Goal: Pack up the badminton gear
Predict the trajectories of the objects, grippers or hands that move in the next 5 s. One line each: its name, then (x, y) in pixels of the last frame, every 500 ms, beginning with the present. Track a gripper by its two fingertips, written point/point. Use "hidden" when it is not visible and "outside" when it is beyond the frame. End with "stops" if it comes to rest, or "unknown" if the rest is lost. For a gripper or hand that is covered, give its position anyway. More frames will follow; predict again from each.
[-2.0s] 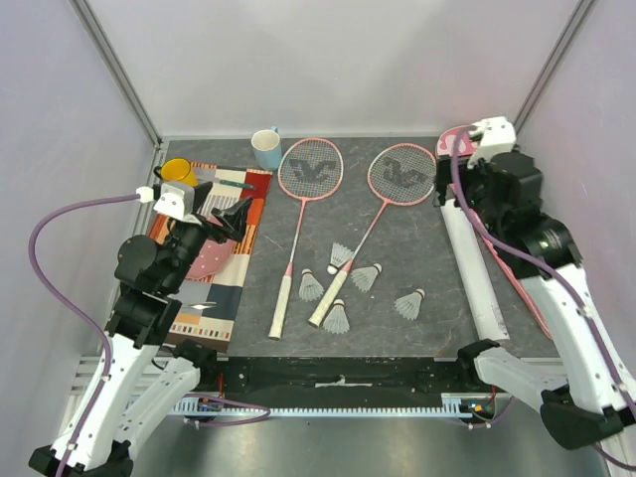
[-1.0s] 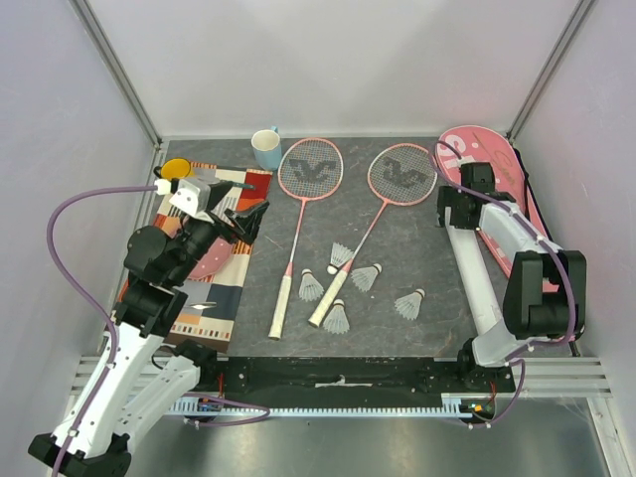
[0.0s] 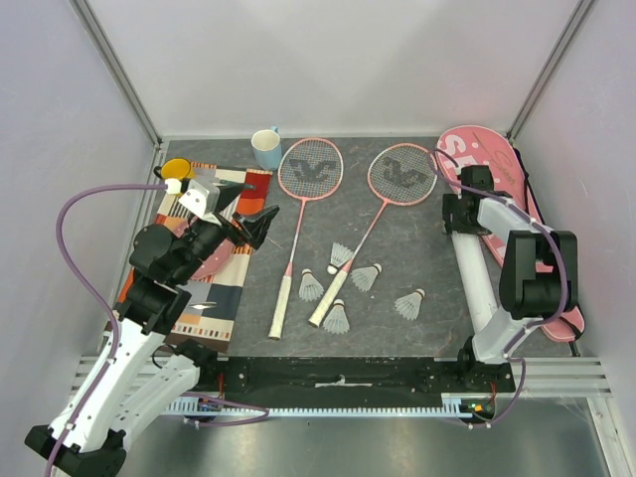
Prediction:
white shuttlecock tube: (473, 269) (436, 236) (374, 207) (359, 207) (355, 218) (351, 226) (326, 238) (305, 247) (304, 248) (302, 253) (302, 255)
clear round tube lid: hidden (421, 156) (399, 128) (399, 121) (395, 133) (395, 144) (382, 171) (371, 192) (369, 194) (367, 198) (367, 201)
white shuttlecock: (366, 276) (366, 276) hidden (385, 241) (390, 240) stops
white shuttlecock: (409, 303) (409, 303) (378, 274) stops
white shuttlecock: (339, 257) (339, 257) (330, 256) (315, 256) stops
robot's left gripper: (247, 184)/(278, 204) (295, 200)/(310, 214) (339, 216)/(351, 232) (362, 208)/(372, 224) (368, 210)/(374, 223) (364, 218)/(370, 230) (326, 230)/(334, 249) (315, 239)/(324, 260) (315, 241)/(323, 262) (314, 246)/(321, 267) (313, 250)/(320, 270)
robot's right gripper: (450, 233)/(476, 234) (411, 196)/(435, 196) (368, 178)/(386, 173) (362, 170)/(373, 168) (359, 180)/(369, 179) (358, 185)/(372, 181) (390, 186)/(415, 174) (374, 205)/(381, 198) (370, 209)/(375, 204) (367, 209)/(368, 206) (366, 210)/(366, 210)

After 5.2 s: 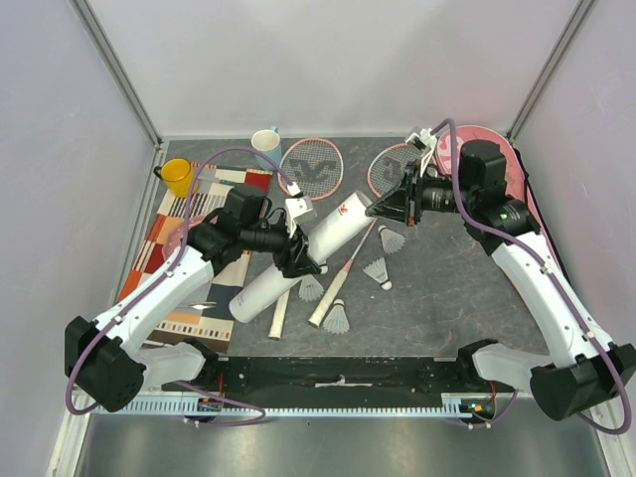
white shuttlecock tube: (302, 255) (304, 251) (305, 251) (303, 254) (299, 251) (297, 246) (297, 244) (297, 245) (294, 246) (291, 246) (289, 246)
clear round tube lid: (367, 202) (380, 207) (387, 200) (402, 185) (445, 238) (451, 269) (451, 269) hidden hidden (451, 269) (451, 269)
white shuttlecock: (391, 240) (391, 240) (391, 240) (391, 240) (391, 240) (391, 240) (391, 240) (392, 236) (399, 219) (400, 213) (388, 224)
robot's left gripper: (313, 249)/(321, 270) (317, 241)/(324, 264) (320, 238)/(327, 261) (315, 245)/(322, 267) (310, 239)/(317, 264) (306, 233)/(315, 259) (306, 232)/(315, 259) (306, 233)/(315, 259) (306, 248)/(314, 273) (298, 229)/(309, 255) (295, 229)/(305, 256)
robot's right gripper: (367, 210)/(367, 210) (385, 211)/(385, 211) (389, 207)/(389, 207) (403, 187)/(403, 187) (436, 226)/(436, 226) (430, 261)/(448, 266) (384, 242)/(398, 246) (385, 237)/(386, 237) (389, 208)/(389, 208) (409, 221)/(409, 221) (386, 231)/(386, 231)

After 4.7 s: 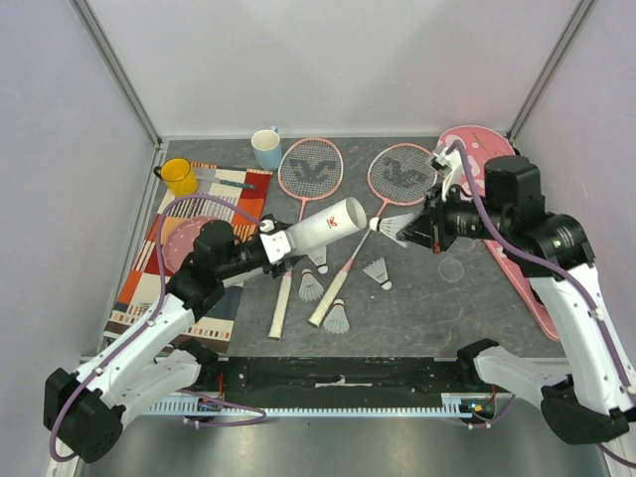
white shuttlecock: (391, 227) (385, 222) (371, 228) hidden hidden hidden hidden hidden hidden hidden hidden
white shuttlecock: (378, 273) (378, 273) (378, 273) (378, 273) (378, 273) (378, 273) (378, 273) (377, 270) (389, 231) (374, 179) (363, 182)
robot's left gripper: (296, 227)/(307, 254) (295, 229)/(305, 256) (296, 232)/(306, 259) (299, 236)/(308, 263) (296, 232)/(306, 259) (281, 224)/(296, 249) (280, 223)/(296, 248) (281, 223)/(296, 248) (285, 226)/(299, 251) (292, 228)/(305, 254) (293, 228)/(306, 254)
robot's right gripper: (398, 233)/(398, 233) (389, 226)/(389, 226) (375, 233)/(375, 233) (348, 239)/(353, 234) (403, 198)/(438, 187) (389, 225)/(420, 235) (378, 255)/(393, 260) (382, 264)/(384, 264) (401, 215)/(401, 215) (391, 153)/(391, 153) (371, 168)/(371, 168)

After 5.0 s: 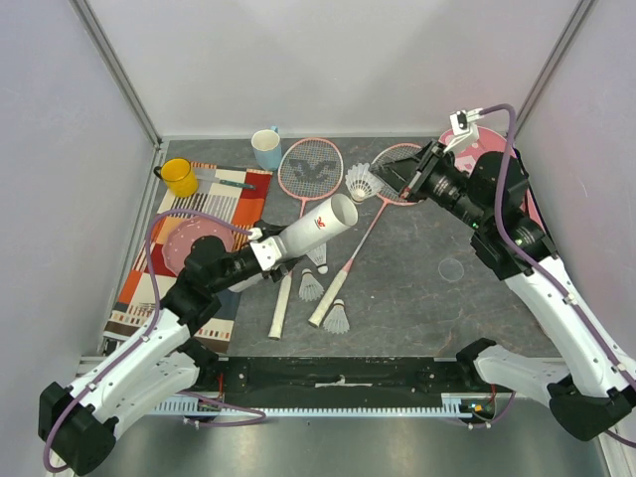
white shuttlecock tube: (291, 242) (290, 242) (290, 238) (274, 229) (258, 219) (253, 214) (253, 214) (271, 227) (283, 241) stops
white shuttlecock: (362, 183) (352, 194) hidden hidden hidden hidden hidden hidden hidden hidden hidden
white shuttlecock: (310, 286) (310, 286) (310, 286) (310, 286) (310, 286) (310, 286) (310, 288) (357, 201) (376, 199) (358, 215) hidden
robot's left gripper: (293, 228)/(306, 254) (293, 226)/(306, 253) (292, 224)/(306, 250) (276, 214)/(295, 238) (249, 203)/(275, 222) (245, 202)/(271, 220) (245, 202)/(271, 220) (264, 211)/(286, 232) (286, 228)/(301, 254) (287, 232)/(301, 258) (288, 232)/(302, 259)
robot's right gripper: (372, 167)/(372, 167) (362, 177)/(362, 177) (344, 191)/(354, 190) (385, 165)/(413, 171) (325, 299)/(343, 279) (313, 295)/(324, 278) (316, 282)/(316, 282) (367, 190)/(367, 190) (389, 205)/(389, 205) (372, 211)/(372, 211) (350, 217)/(352, 216)

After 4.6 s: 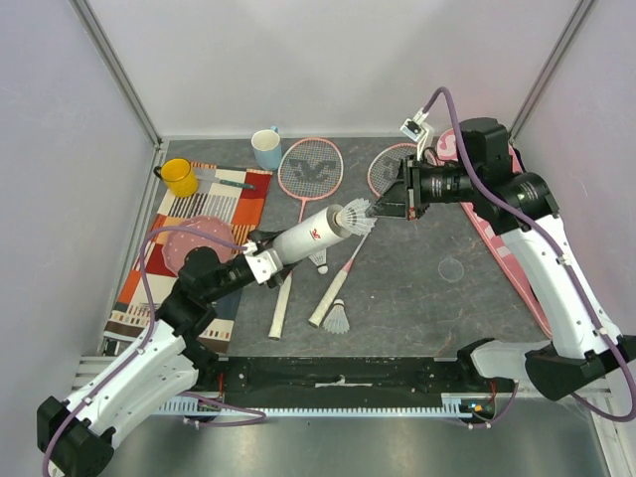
white shuttlecock tube: (287, 247) (285, 244) (281, 237) (273, 231) (266, 226) (267, 227) (268, 228) (274, 229) stops
white shuttlecock: (318, 256) (318, 256) (318, 256) (318, 256) (318, 258) (318, 264) (326, 241) (363, 189) (341, 169) (329, 169) (321, 177)
robot's left gripper: (287, 232)/(301, 259) (289, 233)/(302, 260) (276, 222)/(294, 247) (257, 208)/(280, 230) (259, 209)/(282, 231) (260, 209)/(283, 232) (261, 209)/(283, 232) (270, 213)/(290, 236) stops
robot's right gripper: (367, 211)/(367, 211) (346, 217)/(358, 209) (394, 167)/(420, 172) (326, 229)/(351, 239) (321, 237)/(338, 242) (324, 251)/(326, 252) (337, 225)/(337, 225) (385, 160)/(385, 160) (358, 128)/(358, 128) (340, 139)/(340, 139) (329, 155)/(329, 155)

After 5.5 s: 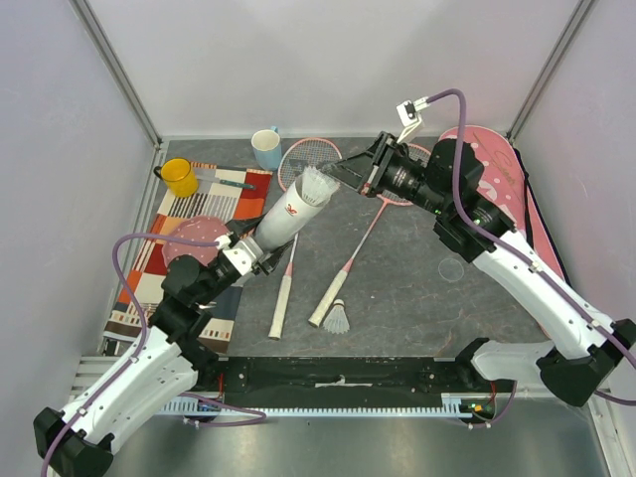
white shuttlecock tube: (273, 231) (271, 228) (260, 218) (250, 212) (250, 212) (263, 220) (284, 237) (289, 243) stops
white shuttlecock: (317, 187) (306, 189) (290, 175) (272, 167) (272, 167) (273, 167) hidden hidden hidden hidden hidden
white shuttlecock: (337, 317) (337, 317) (337, 317) (337, 317) hidden hidden (381, 201) (368, 196) (351, 213) (341, 211) (333, 208)
robot's left gripper: (273, 213)/(293, 238) (273, 213)/(293, 237) (253, 204)/(278, 223) (243, 201)/(270, 218) (243, 201)/(270, 218) (257, 206)/(281, 225) (285, 224)/(302, 249) (290, 229)/(304, 256) stops
robot's right gripper: (324, 167)/(324, 167) (354, 168)/(381, 164) (347, 311)/(369, 294) (341, 333)/(358, 314) (338, 315)/(341, 312) (361, 268)/(361, 268) (402, 195)/(402, 195) (377, 193)/(377, 193) (362, 205)/(362, 205) (342, 208)/(343, 207) (362, 199)/(391, 184)

